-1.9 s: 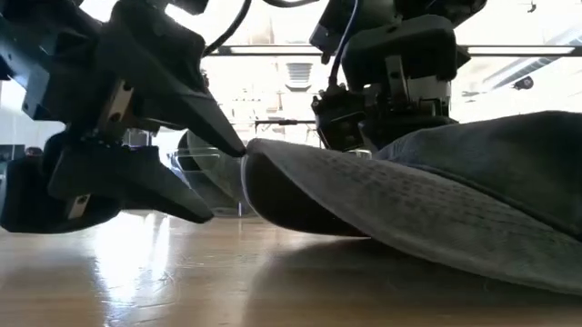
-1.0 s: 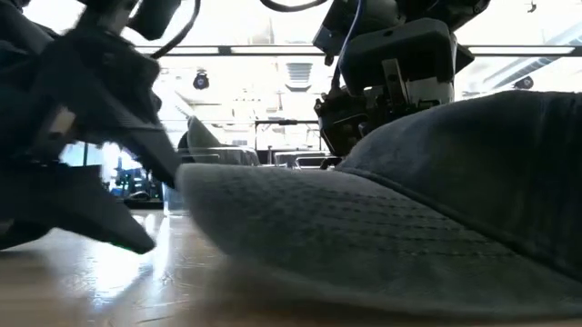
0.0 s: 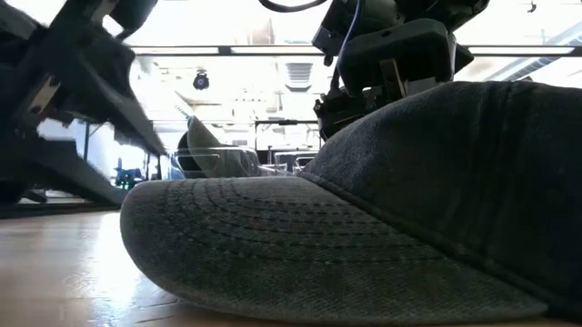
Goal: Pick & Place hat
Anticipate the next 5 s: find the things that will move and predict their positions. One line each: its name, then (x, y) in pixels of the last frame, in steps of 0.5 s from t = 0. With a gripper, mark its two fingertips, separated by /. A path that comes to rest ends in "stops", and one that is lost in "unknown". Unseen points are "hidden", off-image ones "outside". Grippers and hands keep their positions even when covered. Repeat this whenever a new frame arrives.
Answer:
dark gray baseball cap: (387, 207) (389, 205) (388, 201) (318, 86) (293, 64) (308, 126) (319, 171) (323, 175) stops
robot's left gripper: (123, 197)/(157, 153) (187, 215)/(219, 164) (264, 137)/(266, 134) (243, 30)/(243, 29) outside (310, 98)/(310, 98) (320, 144)/(321, 144) (313, 122)/(326, 122) (268, 30)/(281, 19) (222, 28)/outside (165, 29)/outside
robot's right gripper: (392, 245)/(396, 251) (386, 243)/(390, 250) (358, 227)/(363, 235) (351, 46)/(353, 53) (383, 19)/(386, 25) (384, 35)/(388, 40) (387, 44)/(391, 49) (391, 46)/(395, 51) (392, 42)/(395, 48) (412, 44)/(413, 52) (458, 26)/(454, 36)

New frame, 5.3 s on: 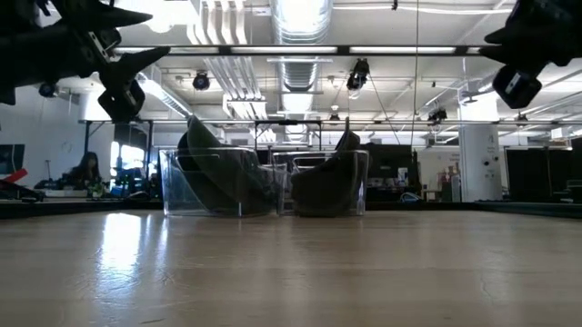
robot's left gripper: (165, 44)/(152, 15) (168, 58)/(157, 30) (159, 59)/(150, 33) (146, 67)/(134, 56) (141, 84)/(127, 72) (141, 84)/(127, 72) (141, 84)/(127, 72) (141, 84)/(127, 72) (142, 88)/(128, 76) stops
robot's right gripper: (484, 41)/(479, 50) (478, 59)/(476, 67) (475, 70)/(473, 77) (476, 69)/(473, 76) (476, 70)/(473, 77) (476, 70)/(473, 77) (475, 70)/(472, 77) (472, 62)/(468, 68) (482, 72)/(474, 76) (480, 79)/(473, 83) (480, 79)/(473, 83)

